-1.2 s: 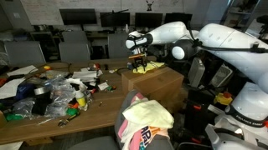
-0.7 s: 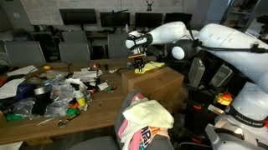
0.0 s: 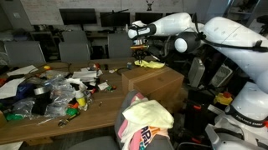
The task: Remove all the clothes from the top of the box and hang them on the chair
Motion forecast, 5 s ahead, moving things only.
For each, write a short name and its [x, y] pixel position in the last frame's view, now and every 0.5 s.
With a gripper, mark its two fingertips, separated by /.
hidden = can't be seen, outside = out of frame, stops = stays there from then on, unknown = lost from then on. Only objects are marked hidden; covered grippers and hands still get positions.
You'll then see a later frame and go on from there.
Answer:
yellow cloth: [150, 65] [148, 62] [145, 58] [146, 58] [154, 63] [165, 69] [169, 70] [164, 66] [167, 70] [173, 73] [173, 76]
gripper: [142, 64]/[141, 64] [142, 58]/[141, 58] [143, 51]/[142, 51] [146, 48]/[146, 48] [158, 49]/[157, 49] [173, 54]/[173, 54] [184, 54]/[183, 55] [176, 48]/[176, 48] [178, 50]/[178, 51] [185, 57]/[185, 57] [186, 57]/[187, 58]

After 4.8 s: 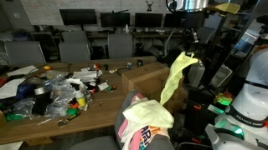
yellow cloth: [176, 76] [170, 76] [164, 75] [157, 77] [152, 88] [148, 99] [146, 104] [145, 104] [146, 103] [141, 107] [130, 118]
gripper: [186, 58]/[187, 59] [184, 56]/[185, 57] [175, 55]/[177, 56] [162, 59]/[164, 60] [156, 74]/[157, 75] [151, 88]/[152, 89] [150, 95]/[151, 96] [150, 95]/[151, 96] [151, 93]/[151, 94] [150, 92]/[152, 95] [147, 87]/[153, 94]

